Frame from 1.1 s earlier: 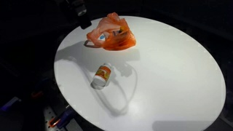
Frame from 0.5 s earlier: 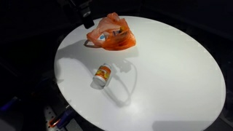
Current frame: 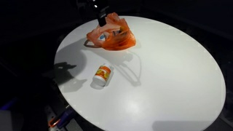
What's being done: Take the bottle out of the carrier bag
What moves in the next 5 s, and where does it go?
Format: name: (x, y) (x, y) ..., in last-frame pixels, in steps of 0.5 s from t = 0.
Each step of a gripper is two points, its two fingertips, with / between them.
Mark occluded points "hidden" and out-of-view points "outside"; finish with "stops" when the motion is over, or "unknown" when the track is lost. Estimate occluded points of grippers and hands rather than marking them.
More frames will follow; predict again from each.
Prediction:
robot gripper: (87, 20)/(103, 25) (89, 19)/(105, 26) (91, 22)/(106, 28) (92, 25)/(106, 31) (92, 28)/(107, 33) (93, 32)/(106, 36) (96, 38)/(105, 40) (98, 35)/(106, 37) (98, 30)/(109, 34) (96, 32)/(111, 35) (97, 36)/(111, 39)

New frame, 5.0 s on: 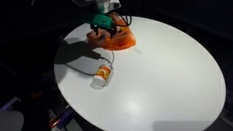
white bottle with blue label: (104, 36) (104, 36) (105, 33) (106, 30) (106, 30) (112, 47) (111, 68) (106, 80) (104, 83) (105, 84) (106, 86)
white pill bottle with orange label: (102, 75) (102, 75) (102, 75) (102, 75) (102, 75) (102, 75) (102, 74) (100, 72) (99, 71) stops
robot gripper: (97, 36)/(111, 39) (99, 38)/(109, 40) (102, 34)/(109, 36) (103, 29)/(111, 32) (103, 28)/(111, 32) (109, 44)/(118, 50) (109, 65)/(117, 73) (105, 76)/(113, 85) (103, 76)/(111, 85) (98, 66)/(109, 78) (93, 57)/(107, 70)

